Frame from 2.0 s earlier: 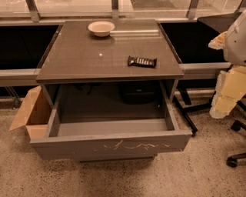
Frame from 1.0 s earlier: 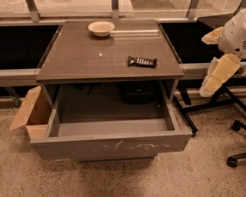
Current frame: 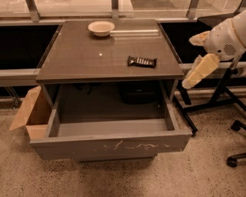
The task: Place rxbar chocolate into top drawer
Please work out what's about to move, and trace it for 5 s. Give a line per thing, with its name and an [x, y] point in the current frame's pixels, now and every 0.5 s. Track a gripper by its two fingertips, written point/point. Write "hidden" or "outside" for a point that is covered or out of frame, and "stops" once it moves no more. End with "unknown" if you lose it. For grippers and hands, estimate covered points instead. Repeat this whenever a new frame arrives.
robot gripper: [185, 85]/[190, 40] [171, 78]/[182, 41] [156, 72]/[170, 42] [155, 72]/[169, 43] [153, 71]/[168, 44] [149, 71]/[164, 45] [141, 72]/[155, 45] [138, 72]/[151, 47] [135, 70]/[147, 50] [135, 67]/[143, 53] [135, 62]/[141, 52]

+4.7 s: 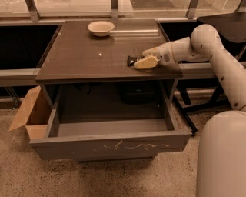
black chocolate rxbar: [142, 62] [141, 58] [139, 55] [136, 53] [133, 50] [116, 59] [95, 75] [87, 94] [87, 100] [88, 106] [91, 111]
robot gripper: [135, 66]/[143, 53] [136, 60]/[140, 52] [133, 56]/[136, 49] [130, 54]/[133, 45] [127, 51]/[129, 42] [110, 62]/[111, 52] [90, 79]/[90, 68] [83, 97]/[83, 86] [82, 104]/[82, 92] [83, 110]/[82, 99] [86, 114]/[86, 104]

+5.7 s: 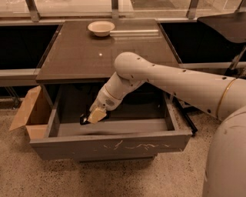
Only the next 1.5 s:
black chocolate rxbar: [95, 117] [94, 119] [96, 127] [97, 134]
robot gripper: [89, 120]/[90, 111] [89, 123]/[89, 113] [94, 129]/[96, 108] [100, 135]/[103, 103]

